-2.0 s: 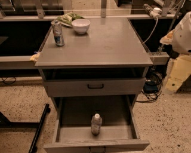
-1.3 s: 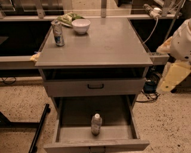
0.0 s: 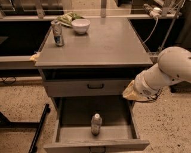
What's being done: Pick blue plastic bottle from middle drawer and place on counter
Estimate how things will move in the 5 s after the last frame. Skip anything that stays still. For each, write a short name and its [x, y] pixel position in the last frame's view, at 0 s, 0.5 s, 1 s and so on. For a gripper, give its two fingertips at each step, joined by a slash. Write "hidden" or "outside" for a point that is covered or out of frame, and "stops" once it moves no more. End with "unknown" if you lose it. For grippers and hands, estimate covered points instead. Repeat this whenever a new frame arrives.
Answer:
yellow-fingered robot gripper: [123, 97]/[123, 94] [121, 104]/[121, 101] [117, 117]/[116, 114] [115, 118]/[115, 115] [113, 118]/[112, 115] [108, 119]/[109, 112] [105, 126]/[107, 104] [102, 128]/[104, 106] [98, 130]/[99, 109] [94, 129]/[96, 109] [93, 125]/[93, 113]

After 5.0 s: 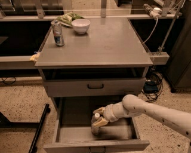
clear plastic bottle: [96, 124] [97, 123] [99, 123] [105, 109] [110, 94] [115, 79] [116, 62] [111, 49] [104, 35] [102, 34] [102, 35]
yellow-fingered robot gripper: [93, 125]/[93, 113] [94, 123]/[94, 114] [96, 123]/[97, 114] [100, 108]/[101, 99] [104, 92]/[105, 83] [107, 76]/[108, 68] [108, 59]/[109, 51] [103, 46]/[105, 37] [97, 30]/[99, 23] [96, 29]/[98, 21] [96, 29]/[98, 22]

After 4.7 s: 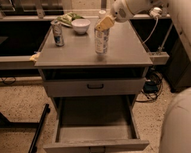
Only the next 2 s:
clear plastic bottle: [102, 33] [102, 36] [102, 38] [103, 40] [102, 40]
yellow-fingered robot gripper: [95, 28]/[98, 21] [96, 30]/[98, 22] [96, 31]/[98, 24] [97, 32]/[99, 25] [96, 34]/[98, 24]

